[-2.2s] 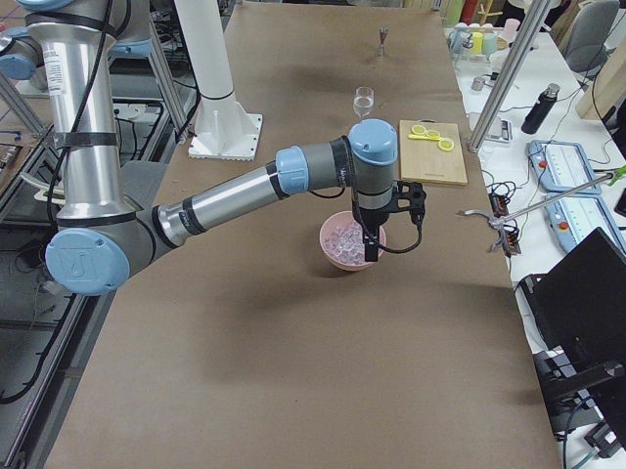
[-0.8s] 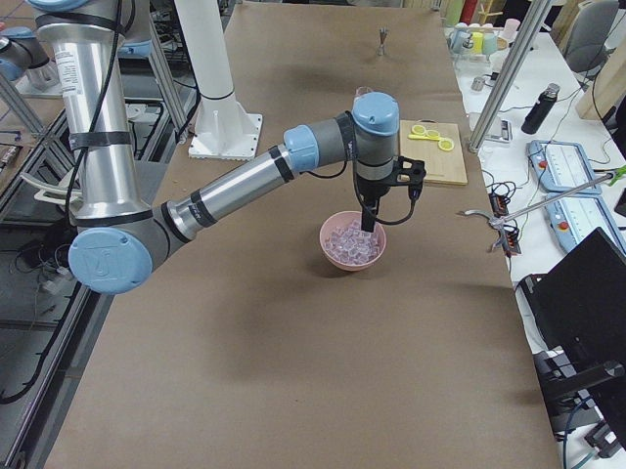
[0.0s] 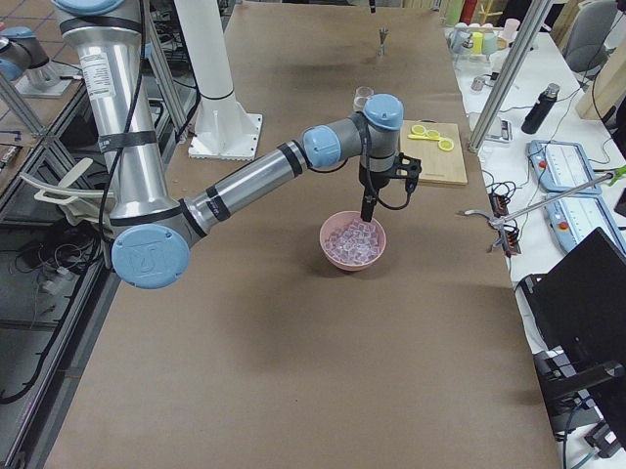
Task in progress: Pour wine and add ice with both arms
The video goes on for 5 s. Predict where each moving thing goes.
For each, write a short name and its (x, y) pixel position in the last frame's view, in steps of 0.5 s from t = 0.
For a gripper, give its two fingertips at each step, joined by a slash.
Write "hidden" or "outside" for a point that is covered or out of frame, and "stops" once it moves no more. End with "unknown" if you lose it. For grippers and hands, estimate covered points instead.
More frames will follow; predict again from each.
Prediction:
robot's left gripper: (369, 8)/(370, 15) (369, 20)/(370, 27) (365, 29)/(366, 36) (365, 32)/(365, 40) (366, 32)/(367, 41) (369, 37)/(370, 47) (372, 42)/(373, 52) (373, 43)/(373, 51) (375, 39)/(376, 47) stops
robot's right gripper: (373, 197)/(368, 222) (375, 213)/(369, 238) (373, 219)/(368, 243) (377, 223)/(371, 246) (376, 223)/(370, 246) (368, 229)/(361, 252) (363, 231)/(355, 252) (363, 231)/(352, 251) (362, 234)/(351, 252) stops

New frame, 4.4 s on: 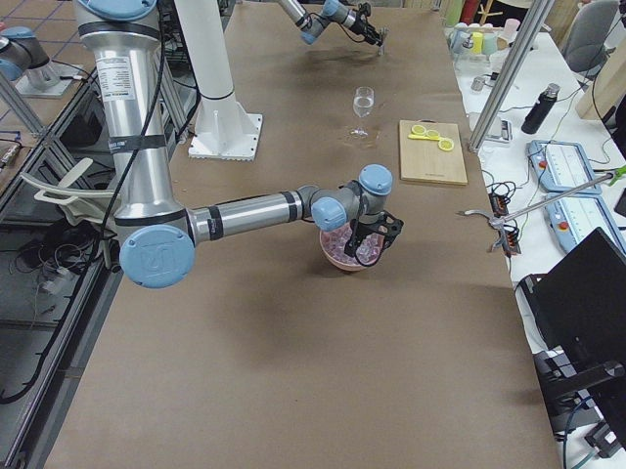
steel jigger: (382, 41) (382, 41) (382, 41) (382, 41) (382, 41) (384, 39) (390, 33) (395, 25) (399, 16) (396, 25) (389, 43)
robot's left gripper: (377, 39)/(378, 46) (379, 40)/(380, 46) (381, 41)/(382, 47) (382, 43)/(383, 47) (382, 43)/(383, 47) (383, 44)/(383, 46) (389, 38)/(390, 40) (400, 26)/(400, 29) (403, 17)/(403, 20) (409, 19)/(409, 23) (398, 46)/(397, 50)
robot's right gripper: (362, 239)/(351, 256) (361, 238)/(351, 254) (358, 236)/(348, 251) (355, 238)/(349, 248) (352, 237)/(351, 240) (356, 225)/(351, 233) (358, 216)/(349, 233) (356, 215)/(348, 234) (351, 219)/(346, 238) (348, 224)/(345, 243) (347, 225)/(344, 243)

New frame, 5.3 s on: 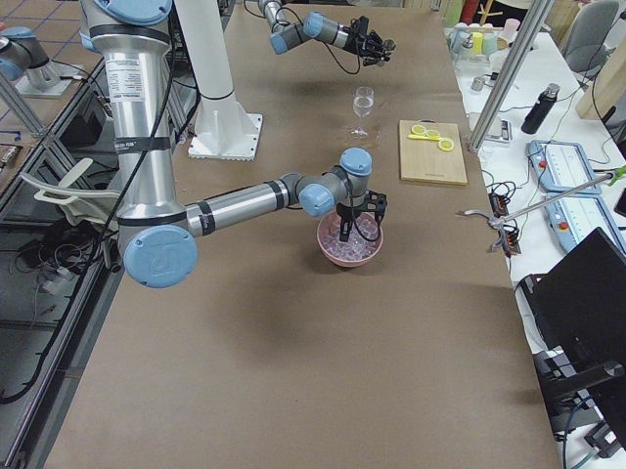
steel jigger: (385, 52) (376, 61) (370, 64) (365, 67) (362, 70) (362, 73) (362, 75) (363, 73) (364, 71) (368, 67) (376, 59)
robot's left gripper: (389, 55)/(388, 60) (378, 65)/(377, 70) (375, 66)/(374, 71) (368, 70)/(367, 76) (365, 73)/(364, 78) (364, 75)/(363, 80) (364, 74)/(363, 79) (365, 72)/(363, 77) (365, 70)/(364, 75) (367, 67)/(366, 73) (370, 64)/(368, 70)

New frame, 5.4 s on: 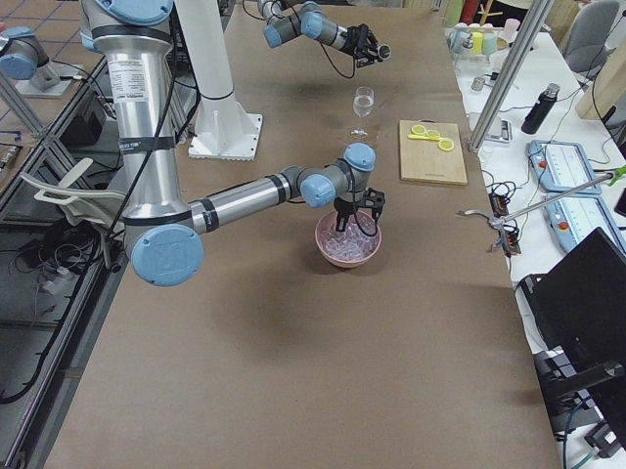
steel jigger: (382, 52) (397, 35) (409, 20) (402, 23) (394, 26) (388, 27) (384, 27) (380, 32) (377, 37) stops
clear ice cube: (356, 236) (356, 236) (356, 236) (356, 236) (356, 236) (356, 236) (356, 236) (356, 229) (355, 221) (365, 193) (375, 165)
robot's left gripper: (379, 57)/(378, 63) (400, 36)/(399, 41) (409, 25)/(408, 29) (405, 31)/(404, 34) (395, 33)/(394, 36) (388, 32)/(387, 35) (384, 32)/(383, 34) (381, 34)/(381, 37) (378, 41)/(377, 43) stops
robot's right gripper: (339, 230)/(339, 232) (345, 229)/(344, 229) (352, 216)/(349, 232) (356, 219)/(353, 234) (356, 221)/(354, 236) (357, 223)/(355, 237) (357, 227)/(356, 238) (357, 227)/(356, 235) (358, 217)/(356, 225) (361, 186)/(359, 193) (378, 157)/(376, 164)

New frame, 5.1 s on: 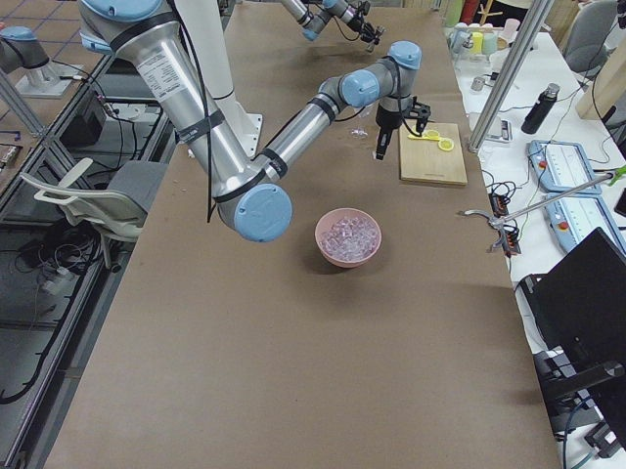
steel jigger: (375, 38) hidden hidden hidden hidden (384, 48) stops
clear ice cube: (378, 157) (381, 130) (385, 103) (386, 83) (378, 84) (370, 86) (366, 89) (365, 92) (364, 98) (363, 105) hidden
robot's left gripper: (375, 43)/(375, 45) (375, 42)/(374, 45) (375, 42)/(374, 45) (373, 40)/(372, 45) (371, 40)/(370, 44) (368, 34)/(366, 39) (372, 18)/(370, 22) (375, 5)/(374, 9) outside outside outside
robot's right gripper: (383, 149)/(381, 156) (394, 118)/(392, 124) (397, 94)/(395, 100) (389, 80)/(387, 85) (376, 83)/(374, 88) (372, 84)/(370, 89) (369, 85)/(367, 91) (369, 84)/(365, 93) (375, 80)/(369, 95) (404, 114)/(402, 131) (421, 151)/(422, 172)

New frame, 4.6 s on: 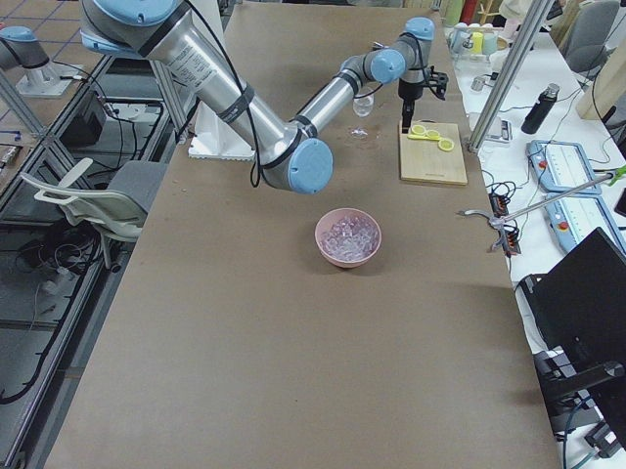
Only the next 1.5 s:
robot's right gripper: (408, 121)/(407, 138) (420, 156)/(422, 178) (403, 185)/(404, 210) (386, 230)/(388, 257)

